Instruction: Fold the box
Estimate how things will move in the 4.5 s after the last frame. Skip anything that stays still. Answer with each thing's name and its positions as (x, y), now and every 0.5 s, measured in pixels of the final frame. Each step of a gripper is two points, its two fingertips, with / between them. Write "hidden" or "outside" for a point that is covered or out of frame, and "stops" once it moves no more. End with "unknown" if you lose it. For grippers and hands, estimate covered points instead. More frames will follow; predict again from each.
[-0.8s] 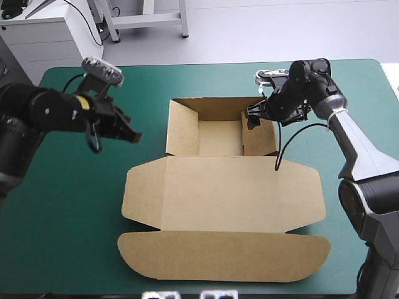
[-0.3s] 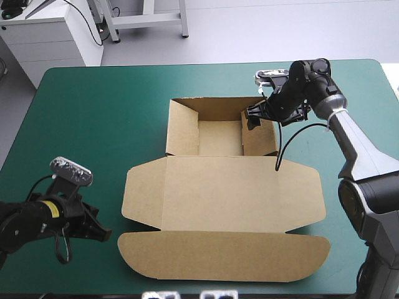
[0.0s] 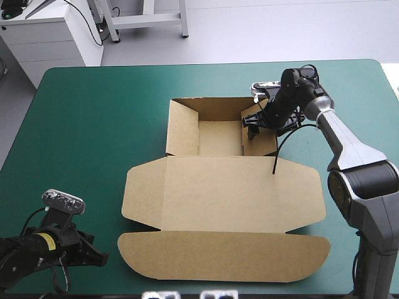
brown cardboard box: (223, 188) (221, 188) (258, 160) (334, 143) (339, 147) stops
left gripper: (107, 259)/(93, 239) (106, 262)/(92, 242) (107, 261)/(93, 242) (108, 261)/(94, 242) (108, 259)/(95, 239) (108, 259)/(95, 239) (108, 259)/(95, 239) (110, 258)/(97, 237) (113, 257)/(100, 235) (115, 257)/(102, 234)
right gripper: (250, 138)/(279, 133) (261, 141)/(270, 138) (297, 112)/(304, 110) (397, 118)/(398, 118) (395, 122)/(398, 123) (385, 99)/(398, 104) (370, 60)/(396, 71) (351, 115)/(376, 113) (331, 194)/(351, 174) (312, 271)/(327, 234)

